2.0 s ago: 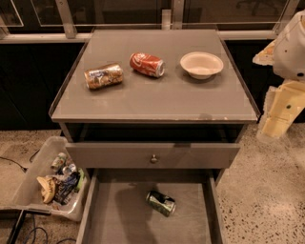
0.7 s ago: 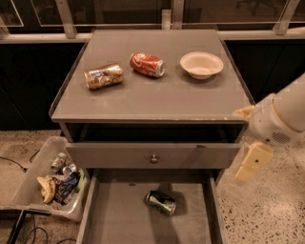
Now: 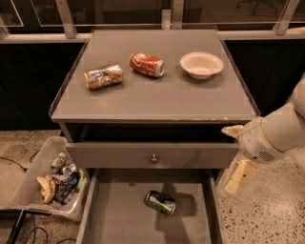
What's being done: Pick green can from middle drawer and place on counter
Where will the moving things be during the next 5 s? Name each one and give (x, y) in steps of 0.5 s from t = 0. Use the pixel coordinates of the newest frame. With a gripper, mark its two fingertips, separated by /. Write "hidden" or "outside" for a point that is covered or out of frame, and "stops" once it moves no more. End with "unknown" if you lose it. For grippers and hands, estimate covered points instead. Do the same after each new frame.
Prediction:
robot gripper: (222, 130)/(226, 193) (216, 141)/(216, 203) (210, 153)/(208, 213) (205, 167)/(201, 224) (200, 180)/(193, 234) (196, 181)/(188, 234) (192, 183)/(182, 235) (184, 181)/(168, 231) (177, 179)/(157, 227) (172, 182)/(152, 227) (170, 182)/(150, 226)

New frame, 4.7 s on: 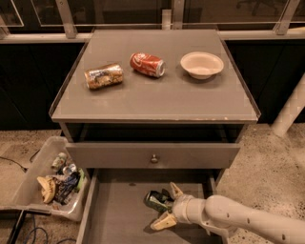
green can: (161, 203) (161, 203) (160, 203) (159, 202) (159, 203) (161, 203) (170, 201) (181, 198) (190, 193) (198, 179) (204, 166)
robot gripper: (171, 183)/(151, 227) (170, 182)/(150, 225) (166, 187)/(151, 218) (161, 192)/(153, 209) (160, 192)/(153, 207) (161, 192)/(154, 207) (169, 191)/(163, 206) (180, 187)/(174, 203) (189, 181)/(184, 198) (196, 167)/(191, 186) (202, 153)/(198, 173)

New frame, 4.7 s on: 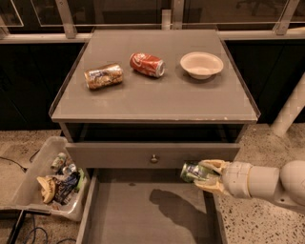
green can: (200, 175) (206, 162) (212, 148) (216, 129) (212, 114) (203, 104) (188, 85) (180, 80) (173, 80) (172, 83) (171, 86)
robot gripper: (199, 163)/(194, 182) (204, 148)/(200, 169) (210, 134)/(206, 157) (213, 113)/(210, 139) (208, 98)/(205, 125) (199, 88)/(196, 114) (186, 70)/(183, 92) (178, 65)/(174, 85) (171, 64)/(167, 83) (170, 68)/(166, 86) (168, 71)/(165, 88)

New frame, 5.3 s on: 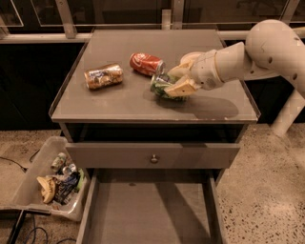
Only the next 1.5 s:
robot gripper: (168, 73)/(164, 90) (170, 69)/(165, 97) (172, 64)/(167, 104) (173, 61)/(167, 109)

